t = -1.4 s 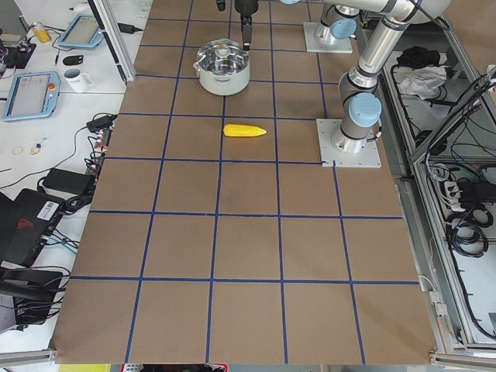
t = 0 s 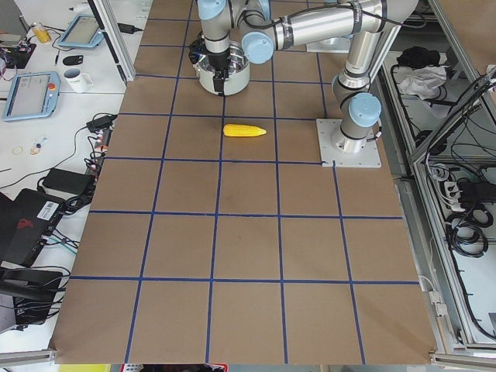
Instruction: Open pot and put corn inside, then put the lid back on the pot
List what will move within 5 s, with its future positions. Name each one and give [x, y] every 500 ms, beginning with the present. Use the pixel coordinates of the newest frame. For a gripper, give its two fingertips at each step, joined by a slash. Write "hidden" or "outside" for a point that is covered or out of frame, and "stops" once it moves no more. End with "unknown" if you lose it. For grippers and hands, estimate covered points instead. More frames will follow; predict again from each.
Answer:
yellow corn cob: [244, 131] [244, 131] [244, 131] [244, 131] [244, 131] [243, 128] [241, 122] [236, 96] [231, 70] [227, 53] [225, 49]
glass pot lid: [222, 57] [222, 57] [222, 57] [223, 51] [224, 34] hidden hidden hidden hidden hidden hidden
robot's left gripper: [223, 96]/[227, 80] [237, 116]/[240, 100] [234, 129]/[235, 112] [234, 135]/[236, 119] [235, 138]/[237, 123] [236, 136]/[236, 127] [231, 127]/[232, 121] [219, 93]/[218, 86] [218, 61]/[219, 55] [220, 56]/[222, 51] [215, 51]/[217, 46]
robot's right gripper: [221, 40]/[224, 29] [220, 56]/[224, 45] [221, 56]/[223, 46] [221, 54]/[223, 48] [223, 36]/[224, 30] outside outside outside stops

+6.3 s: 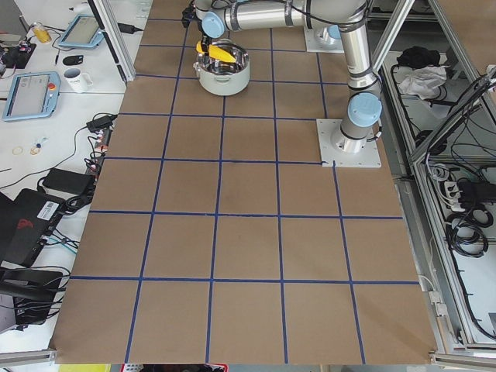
yellow corn cob: [215, 52] [219, 60] [222, 67] stops
robot's left gripper: [208, 56]/[210, 48] [211, 60]/[215, 46] [216, 48]/[220, 34] [220, 49]/[224, 34] stops
robot's right gripper: outside outside outside [223, 18]/[224, 11] [224, 42]/[225, 35] [224, 51]/[226, 45] [224, 54]/[226, 47] [225, 55]/[226, 48] [223, 55]/[224, 48] stops

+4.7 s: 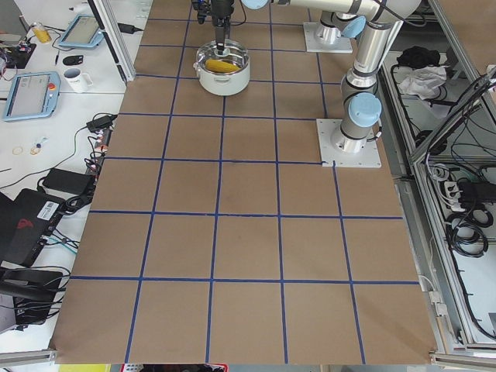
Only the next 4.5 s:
robot's right gripper: [221, 54]/[222, 48] [220, 54]/[221, 47] [221, 55]/[222, 48] [221, 54]/[222, 48] [221, 54]/[222, 48] [223, 55]/[224, 48] [223, 56]/[224, 49] [221, 48]/[223, 36] [228, 5]/outside outside

